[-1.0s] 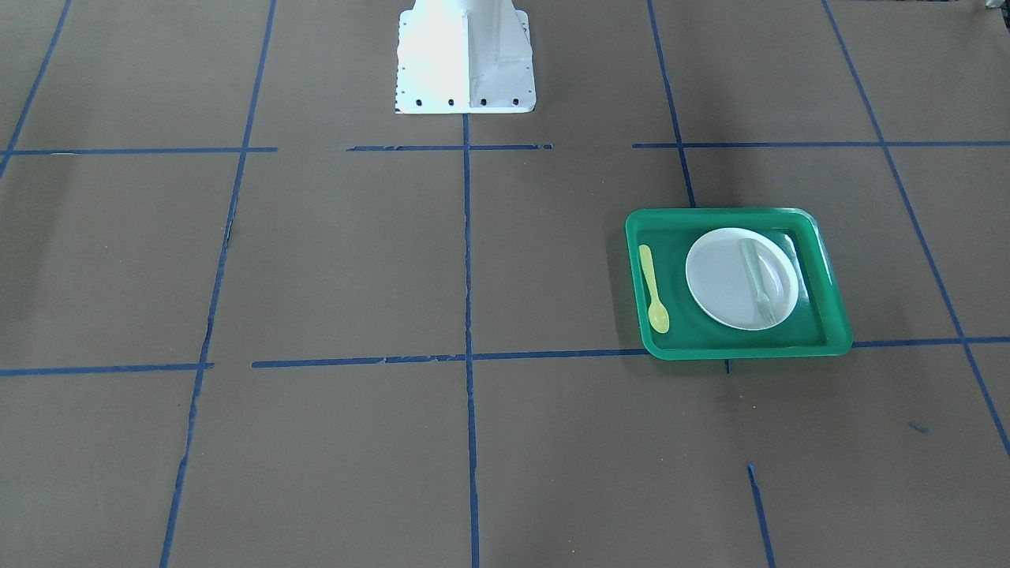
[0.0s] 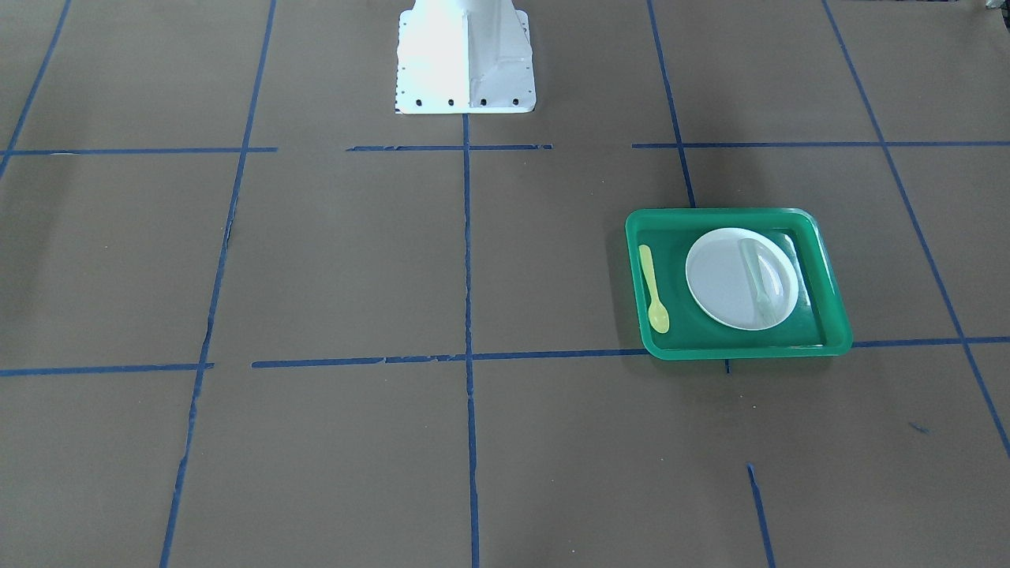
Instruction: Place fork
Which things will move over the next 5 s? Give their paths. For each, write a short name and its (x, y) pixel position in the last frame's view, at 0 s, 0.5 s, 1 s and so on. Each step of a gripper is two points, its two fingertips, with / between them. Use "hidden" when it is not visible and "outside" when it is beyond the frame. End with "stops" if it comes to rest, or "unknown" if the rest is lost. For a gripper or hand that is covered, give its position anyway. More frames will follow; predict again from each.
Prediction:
robot's left gripper: outside (972, 231)/(913, 226) (847, 257)/(792, 256) (784, 265)/(732, 266) (776, 274)/(731, 274) (770, 276)/(733, 276) (765, 276)/(738, 276) (763, 274)/(739, 274) (757, 271)/(739, 272) (752, 269)/(742, 269) (750, 263)/(740, 263)

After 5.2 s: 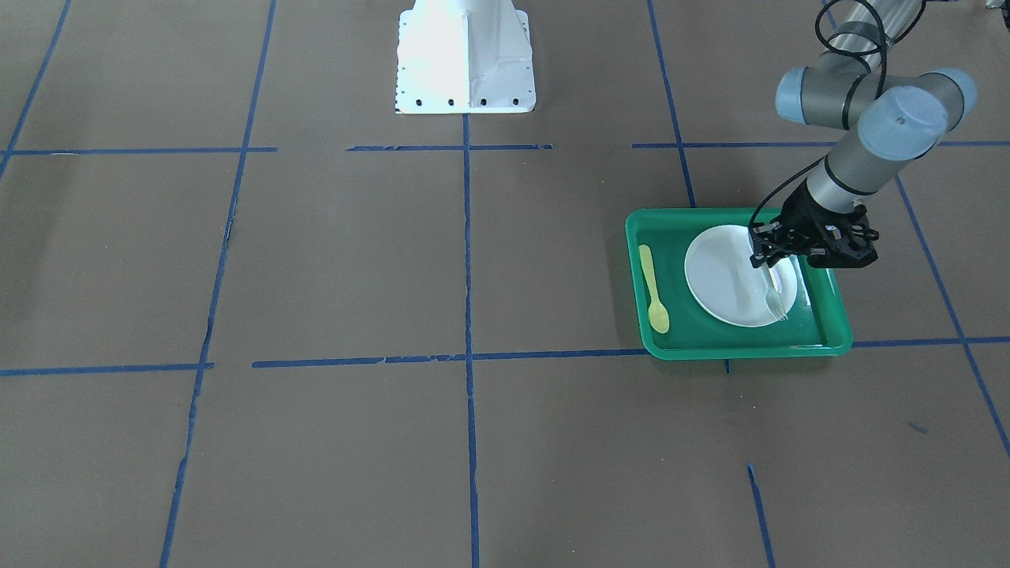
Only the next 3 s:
pale plastic fork: (769, 279) (815, 277) (825, 278) (814, 281) (805, 284) stops
robot's left gripper: (763, 265)/(752, 265) (824, 263)/(813, 262) (821, 262)/(810, 262) (826, 261)/(804, 261) (866, 246)/(818, 244) outside/(971, 211) outside

